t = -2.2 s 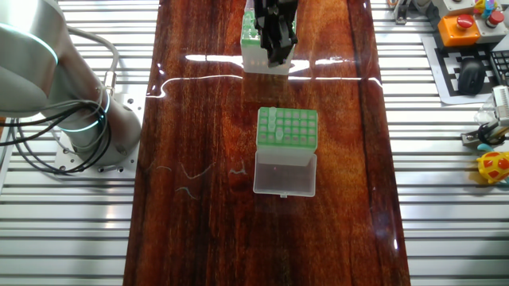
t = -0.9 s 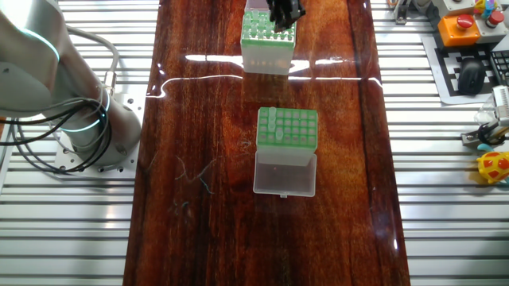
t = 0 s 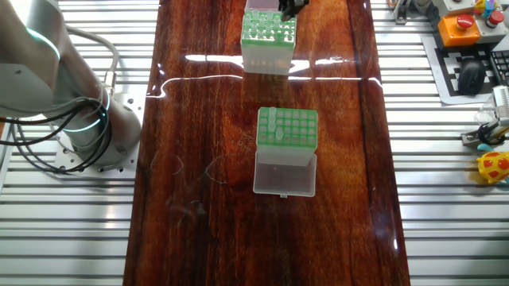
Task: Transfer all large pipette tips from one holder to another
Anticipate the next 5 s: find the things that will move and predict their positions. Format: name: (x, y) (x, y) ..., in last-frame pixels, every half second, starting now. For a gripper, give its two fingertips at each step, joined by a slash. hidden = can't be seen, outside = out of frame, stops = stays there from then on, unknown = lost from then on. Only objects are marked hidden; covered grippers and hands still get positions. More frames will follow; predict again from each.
gripper: (283, 12)/(285, 19) (281, 13)/(283, 20) (286, 16)/(287, 23) (285, 15)/(286, 22) (286, 15)/(287, 22) (286, 15)/(287, 22) (283, 19)/(283, 25) (282, 19)/(282, 26) stops

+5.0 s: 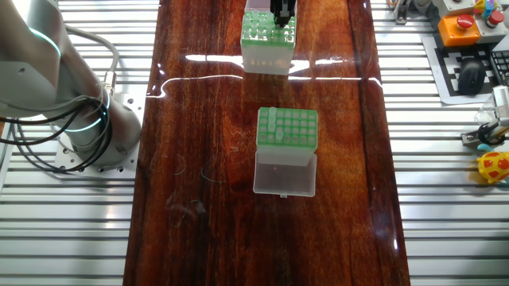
large translucent pipette tip: (278, 33) (278, 33) (278, 33) (278, 33) (278, 33) (280, 32) (282, 27) (281, 28) (281, 27) (277, 17) (274, 12)
gripper: (278, 21)/(279, 28) (278, 21)/(279, 27) (278, 21)/(279, 27) (278, 21)/(279, 27) (278, 21)/(279, 27) (282, 15)/(282, 18) (282, 11)/(283, 15) (282, 12)/(283, 15) (282, 8)/(282, 12) outside/(281, 1) outside

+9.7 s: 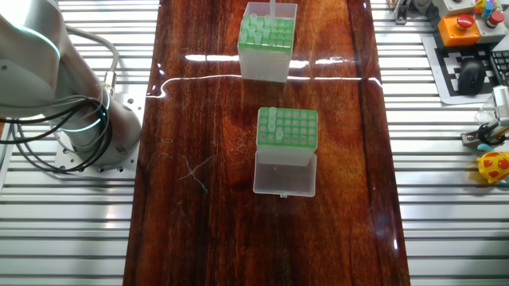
large translucent pipette tip: (273, 10) (274, 10) (274, 10) (274, 10) (272, 12) (269, 13) (267, 13) (266, 11) (265, 16) (258, 31) (258, 31)
gripper: outside outside outside outside outside/(273, 0) outside outside outside outside (257, 8)/(260, 11) (258, 8)/(260, 11)

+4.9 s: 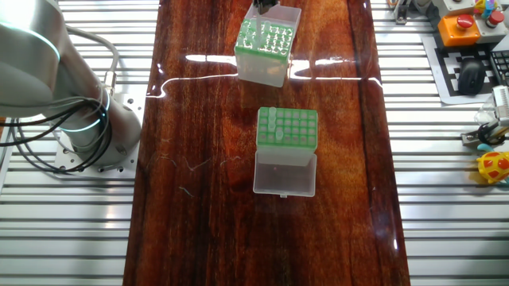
large translucent pipette tip: (258, 30) (260, 35) (270, 49) (274, 61) (276, 65) (283, 81) (283, 90) (284, 94) (284, 98) stops
gripper: (259, 8)/(262, 11) (258, 8)/(260, 12) (271, 28)/(273, 31) (275, 40)/(278, 44) (278, 41)/(280, 45) (290, 61)/(293, 64) (286, 69)/(288, 73) (286, 75)/(289, 78) stops

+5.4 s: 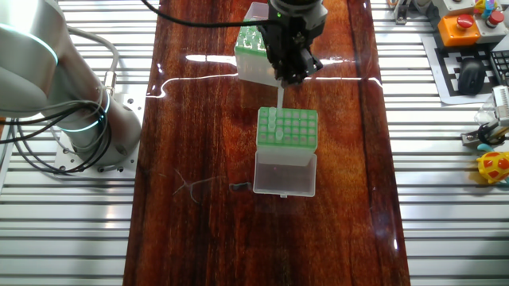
large translucent pipette tip: (280, 99) (282, 99) (281, 109) (280, 122) stops
gripper: (282, 79)/(285, 83) (284, 78)/(287, 82) (279, 75)/(289, 86) (280, 64)/(291, 79) (282, 35)/(289, 51) (282, 30)/(288, 47) (275, 22)/(278, 30) stops

